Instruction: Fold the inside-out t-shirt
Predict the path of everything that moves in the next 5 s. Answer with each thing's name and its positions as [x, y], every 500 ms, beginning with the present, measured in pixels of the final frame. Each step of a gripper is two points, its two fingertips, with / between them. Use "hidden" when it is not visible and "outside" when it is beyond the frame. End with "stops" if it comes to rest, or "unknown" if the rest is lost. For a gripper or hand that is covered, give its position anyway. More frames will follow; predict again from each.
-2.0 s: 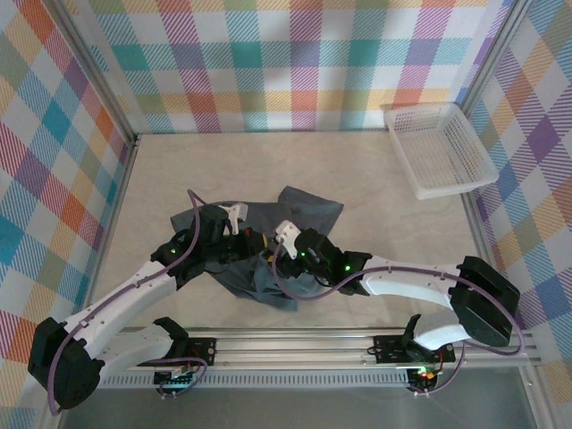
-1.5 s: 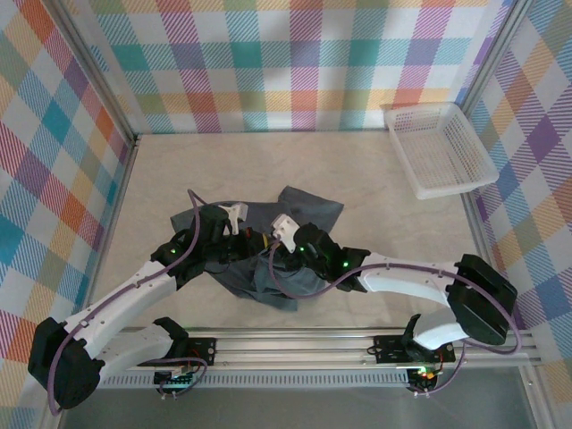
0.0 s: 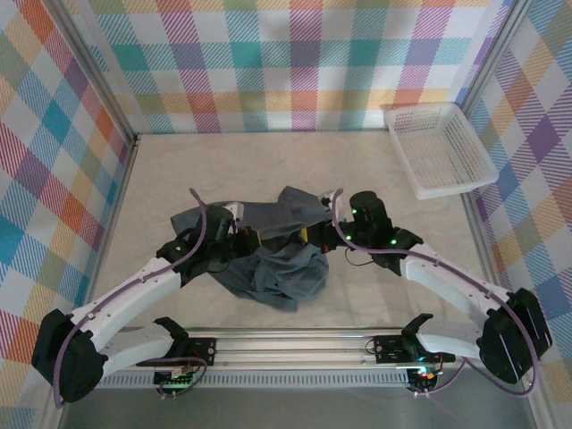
robot's left gripper: [257, 238]/[257, 238] [265, 231]/[282, 241] [280, 216]/[295, 236] [295, 213]/[295, 214] [296, 217]/[296, 217] [291, 214]/[292, 214] [257, 223]/[268, 224] [272, 233]/[277, 228] [278, 230]/[280, 227] [281, 217]/[281, 217] [281, 214]/[281, 214]
robot's right gripper: [303, 231]/[304, 231] [311, 232]/[311, 231] [305, 232]/[305, 232] [316, 240]/[320, 239] [312, 251]/[317, 247] [302, 243]/[302, 243] [294, 237]/[294, 237] [291, 240]/[291, 240] [290, 240]/[290, 240] [297, 233]/[299, 231] [295, 241]/[301, 226]

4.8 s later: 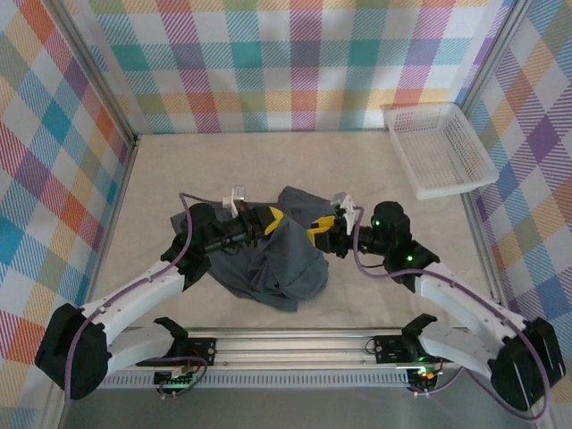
dark grey t-shirt: [265, 243] [264, 243] [264, 243] [265, 243] [271, 244] [272, 245] [285, 226] [301, 202] [317, 179] [301, 234] [301, 248]
robot's left gripper: [282, 214]/[282, 214] [281, 215]/[281, 215] [277, 214]/[277, 214] [253, 215]/[258, 207] [210, 248]/[223, 241] [233, 299]/[246, 288] [239, 287]/[246, 280] [225, 252]/[225, 252] [155, 153]/[156, 153] [203, 165]/[203, 165] [217, 208]/[225, 201]
robot's right gripper: [307, 233]/[311, 227] [286, 232]/[295, 216] [275, 230]/[281, 214] [289, 215]/[289, 215] [344, 208]/[344, 208] [337, 209]/[337, 209] [337, 209]/[337, 209] [351, 192]/[351, 192] [466, 109]/[467, 109] [414, 105]/[415, 105] [395, 154]/[395, 154]

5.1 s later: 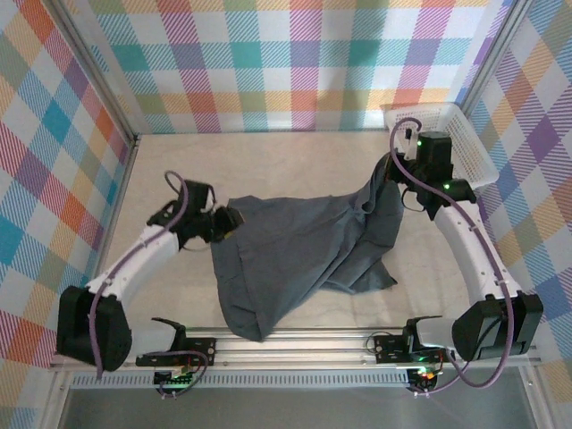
dark grey t-shirt: [302, 248] [303, 249] [303, 249] [303, 249] [308, 175] [308, 139] [293, 150] [295, 183] [292, 210] [296, 228] [295, 226]
robot's left gripper: [231, 227]/[239, 221] [238, 254]/[244, 249] [240, 243]/[245, 239] [241, 245]/[244, 243] [194, 110]/[194, 110] [99, 107]/[100, 107] [45, 119]/[46, 119] [85, 85]/[86, 85] [169, 117]/[177, 110] [204, 153]/[217, 143] [227, 214]/[232, 211]
robot's right gripper: [392, 160]/[392, 160] [386, 167]/[386, 167] [387, 166]/[387, 166] [387, 166]/[387, 166] [438, 74]/[438, 74] [499, 14]/[499, 14] outside outside [360, 67]/[370, 68] [362, 105]/[378, 108] [354, 208]/[361, 212]

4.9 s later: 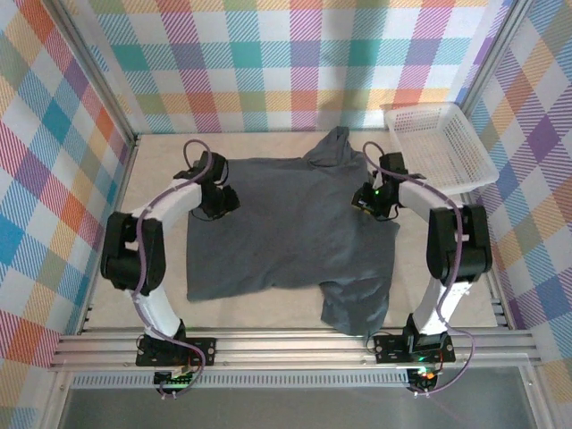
dark grey t-shirt: [296, 228] [291, 218] [288, 214] [288, 214] [291, 215] [291, 215] [291, 215] [293, 219] [293, 214] [292, 206] [290, 201]
robot's left gripper: [228, 210]/[234, 206] [218, 197]/[222, 194] [203, 185]/[216, 174] [190, 250]/[207, 238] [176, 288]/[190, 272] [185, 287]/[195, 275] [183, 282]/[192, 272] [183, 282]/[183, 282] [179, 254]/[179, 254] [183, 230]/[183, 229] [181, 239]/[188, 232]
robot's right gripper: [354, 203]/[362, 207] [347, 192]/[354, 197] [370, 199]/[382, 206] [376, 255]/[384, 261] [388, 247]/[388, 247] [389, 247]/[389, 247] [389, 247]/[389, 247] [394, 252]/[394, 252] [393, 232]/[393, 232] [387, 210]/[387, 210] [372, 212]/[384, 218]

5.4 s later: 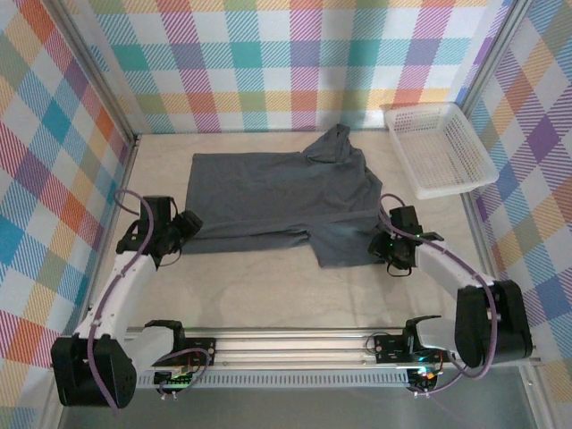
dark grey t-shirt: [290, 201] [287, 198] [286, 197] [285, 209] [287, 227] [289, 242] stops
robot's left gripper: [183, 235]/[196, 222] [191, 248]/[208, 233] [203, 217]/[221, 206] [212, 228]/[212, 228] [198, 265]/[208, 257] [209, 227]/[227, 217] [210, 230]/[228, 221] [211, 235]/[230, 225] [209, 242]/[230, 231] [208, 235]/[229, 225] [182, 200]/[200, 186]
robot's right gripper: [374, 248]/[388, 256] [344, 215]/[345, 215] [359, 181]/[365, 186] [376, 222]/[376, 223] [385, 258]/[388, 260] [337, 181]/[348, 185] [333, 188]/[334, 188] [309, 134]/[320, 139] [362, 162]/[371, 163] [348, 172]/[356, 174] [353, 170]/[353, 170]

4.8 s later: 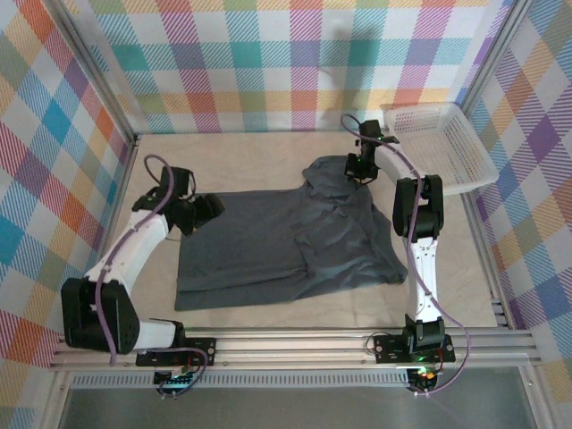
dark grey t-shirt: [290, 241] [290, 242] [290, 242] [290, 242] [288, 241] [289, 244] [290, 252] [291, 256] [290, 257] stops
robot's left gripper: [199, 222]/[218, 210] [186, 193]/[202, 180] [183, 198]/[197, 190] [192, 195]/[193, 195] [181, 191]/[182, 190] [177, 201]/[177, 201] [181, 229]/[181, 229] [178, 252]/[186, 246] [165, 235]/[185, 217] [178, 229]/[202, 213] [185, 235]/[207, 220]
robot's right gripper: [352, 175]/[352, 175] [357, 160]/[357, 160] [357, 160]/[357, 160] [356, 161]/[357, 161] [366, 169]/[366, 169] [371, 171]/[371, 171] [376, 188]/[376, 188] [376, 213]/[376, 213] [374, 197]/[390, 205] [372, 198]/[372, 198] [379, 240]/[395, 250]

